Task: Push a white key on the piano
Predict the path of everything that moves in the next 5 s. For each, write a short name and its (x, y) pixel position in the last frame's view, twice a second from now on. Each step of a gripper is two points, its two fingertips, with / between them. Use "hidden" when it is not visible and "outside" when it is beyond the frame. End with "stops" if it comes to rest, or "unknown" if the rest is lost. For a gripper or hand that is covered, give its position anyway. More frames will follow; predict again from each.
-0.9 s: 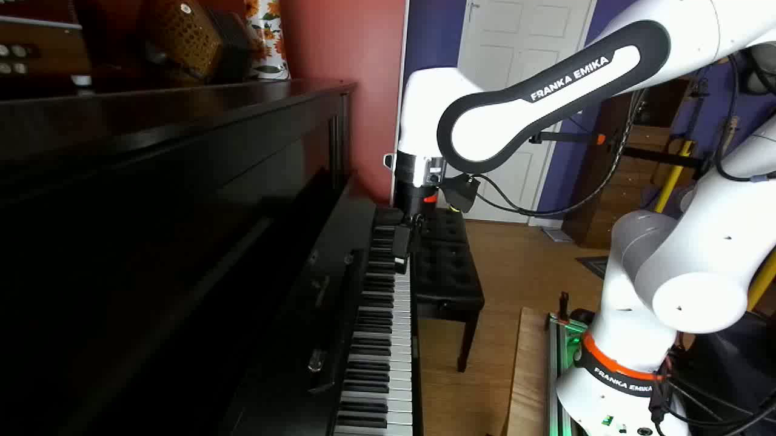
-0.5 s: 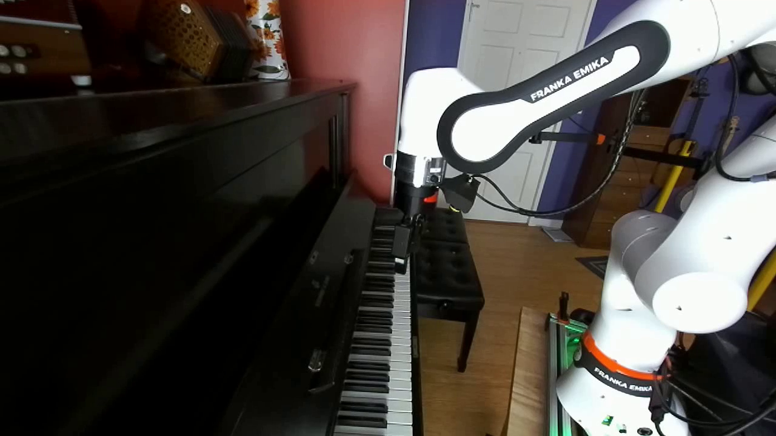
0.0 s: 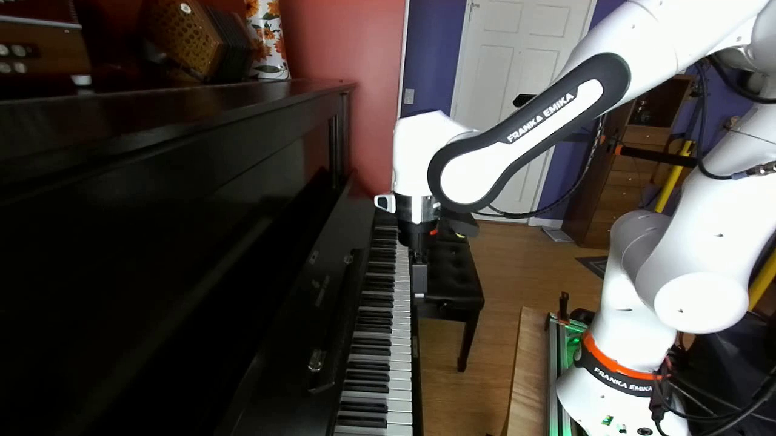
gripper: (415, 279)/(418, 303) (423, 317)/(439, 342) (422, 319)/(439, 344) (409, 316)/(420, 339) (405, 327)/(408, 335) (403, 333)/(403, 334) (400, 336)/(400, 336) stops

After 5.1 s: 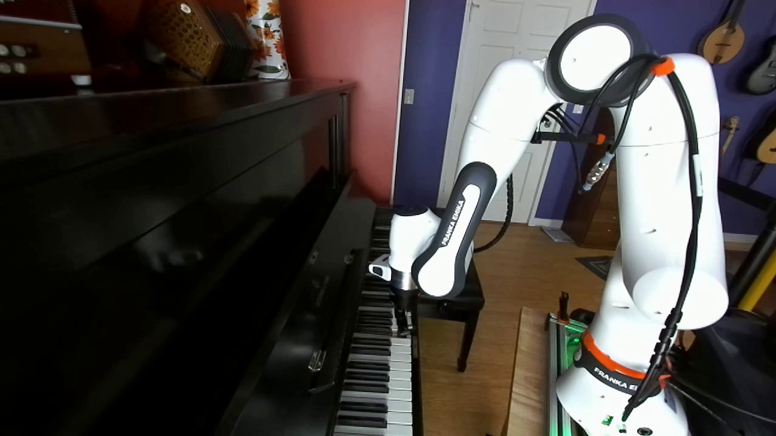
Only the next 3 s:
gripper: (400, 340)/(400, 340) (398, 336)/(398, 337) (392, 323)/(394, 329) (389, 304)/(395, 325) (391, 286)/(397, 312) (398, 269)/(402, 296) (402, 256)/(404, 284)

